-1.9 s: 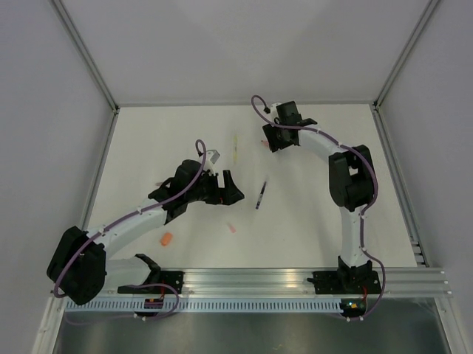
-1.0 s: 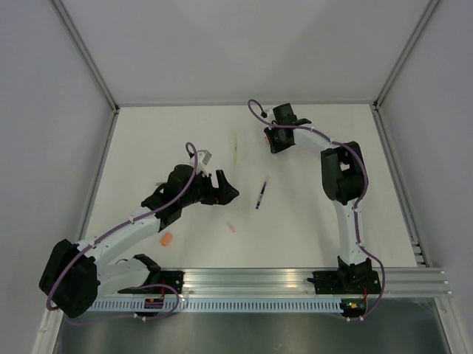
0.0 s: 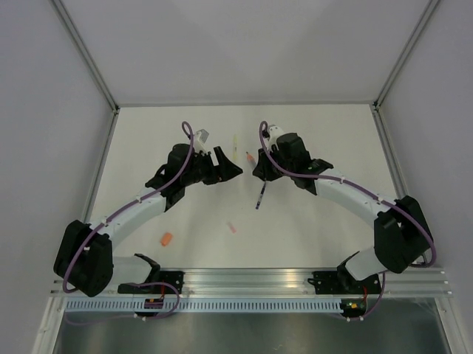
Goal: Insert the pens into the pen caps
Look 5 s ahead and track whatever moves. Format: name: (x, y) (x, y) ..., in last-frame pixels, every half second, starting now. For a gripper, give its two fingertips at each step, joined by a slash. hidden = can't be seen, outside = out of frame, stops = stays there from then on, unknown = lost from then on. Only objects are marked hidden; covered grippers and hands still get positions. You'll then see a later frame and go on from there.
orange highlighter with grey barrel: (254, 164) (238, 174) (235, 183) (234, 192) (239, 184) (261, 173) (267, 176) stops
robot's left gripper: (227, 173)/(241, 170) (231, 168)/(241, 165) (241, 173)/(242, 173) (243, 181)/(244, 182) (244, 181)/(244, 188) (214, 165)/(229, 169) (178, 204)/(198, 206) (175, 207)/(193, 213) (162, 201)/(179, 209) (161, 185)/(181, 186) (161, 222)/(175, 207)
robot's right gripper: (255, 172)/(259, 171) (238, 179)/(241, 177) (235, 190)/(241, 186) (232, 204)/(234, 199) (232, 203)/(232, 203) (262, 182)/(262, 182) (265, 189)/(265, 189) stops

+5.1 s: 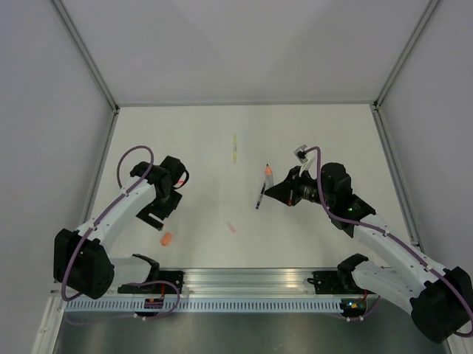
orange highlighter cap: (166, 239) (166, 239) (169, 238) (169, 236) (172, 229) (182, 223) (188, 218) stops
robot's left gripper: (160, 228)/(172, 209) (159, 241)/(167, 221) (162, 245)/(170, 226) (163, 242)/(170, 225) (166, 234)/(171, 225) (182, 226)/(190, 217) (180, 214)/(202, 205) (187, 196)/(206, 202) (187, 210)/(202, 217) (185, 213)/(198, 220) (187, 217)/(193, 220)

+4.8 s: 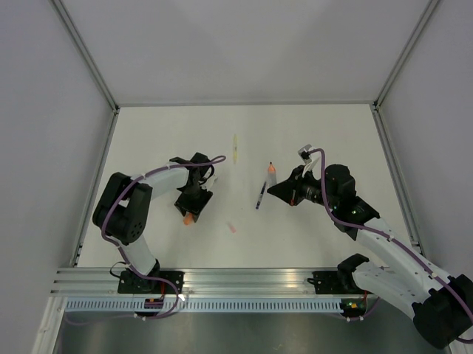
orange highlighter with grey barrel: (272, 176) (271, 176) (258, 189) (253, 195) (253, 196) (253, 197) (252, 196) stops
orange highlighter cap: (188, 218) (188, 215) (226, 174) (242, 172) (248, 180) (250, 182) (245, 177) (240, 178) (239, 178) (240, 178) (243, 184)
robot's left gripper: (186, 215)/(196, 221) (188, 215)/(193, 217) (218, 158)/(222, 156) (241, 169)/(245, 167) (246, 174)/(250, 172) (248, 177)/(252, 176) (245, 173)/(249, 172) (238, 174)/(243, 173) (238, 176)/(243, 174) (238, 174)/(242, 173) (242, 178)/(246, 177)
robot's right gripper: (270, 189)/(270, 189) (270, 189)/(270, 189) (260, 198)/(260, 198) (251, 206)/(251, 206) (252, 205)/(252, 205) (253, 206)/(253, 206) (252, 206)/(252, 206) stops

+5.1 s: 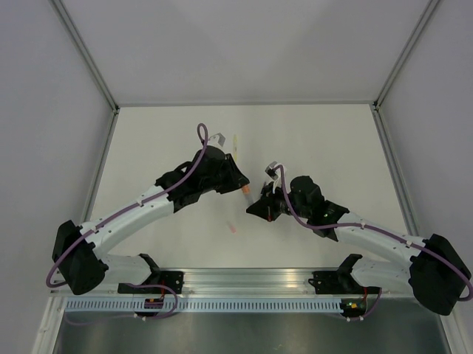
orange highlighter with grey barrel: (249, 198) (250, 199) (250, 200) (249, 207) (250, 212) (247, 210) (240, 202) (246, 191) (271, 192) hidden hidden
orange highlighter cap: (245, 186) (245, 186) (245, 186) (245, 195) (246, 199) (244, 197) (238, 188) (246, 176) (270, 180) (281, 181) hidden
robot's left gripper: (243, 182)/(247, 181) (244, 188)/(248, 187) (234, 188)/(251, 188) (240, 177)/(250, 186) (254, 185)/(256, 188) (253, 190)/(254, 192) (248, 179)/(249, 181) (245, 171)/(255, 178) (221, 176)/(242, 180) (199, 192)/(222, 193) (195, 188)/(219, 189)
robot's right gripper: (249, 208)/(249, 208) (250, 211)/(250, 211) (249, 206)/(249, 206) (249, 220)/(249, 220) (249, 221)/(249, 221) (247, 223)/(247, 223) (238, 211)/(238, 211) (243, 201)/(243, 201) (268, 200)/(268, 200) (279, 202)/(279, 202) (271, 203)/(277, 203)

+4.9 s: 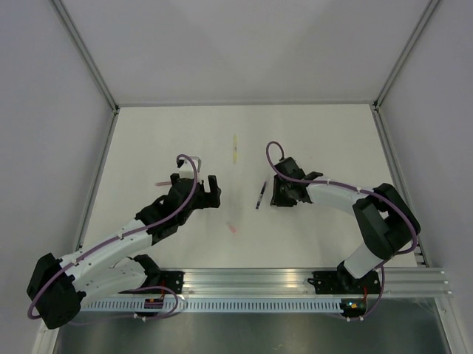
thin yellow pen: (235, 149) (235, 149) (235, 149) (235, 149) (235, 149) (235, 149) (234, 157) (233, 167) (234, 175) stops
robot's left gripper: (195, 188)/(219, 189) (199, 190)/(222, 192) (210, 161)/(231, 160) (229, 154)/(242, 154) (233, 156)/(243, 156) (234, 156)/(237, 156) (225, 175)/(225, 175) (228, 187)/(228, 187) (233, 187)/(233, 187) (235, 186)/(235, 186) (235, 186)/(239, 187)
robot's right gripper: (272, 203)/(278, 204) (267, 189)/(274, 189) (262, 197)/(268, 196) (262, 189)/(267, 188) (262, 190)/(267, 189) (262, 189)/(268, 188) (262, 191)/(269, 189) (258, 182)/(267, 182) (241, 173)/(248, 174) (231, 173)/(236, 174) (230, 172)/(230, 172)

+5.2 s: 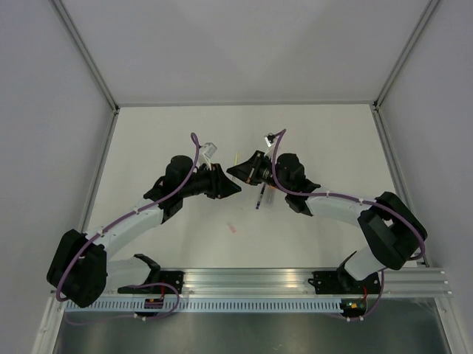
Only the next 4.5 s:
thin yellow pen: (234, 173) (233, 173) (233, 173) (245, 169) (267, 173) (270, 175) stops
robot's left gripper: (236, 187)/(240, 188) (239, 187)/(239, 187) (238, 189)/(238, 189) (219, 187)/(231, 188) (185, 164)/(202, 167) (167, 197)/(176, 203) (168, 198)/(174, 203) stops
robot's right gripper: (229, 170)/(229, 170) (228, 170)/(229, 170) (227, 175)/(227, 175) (250, 157)/(250, 157) (262, 179)/(262, 179) (263, 178)/(263, 178) stops

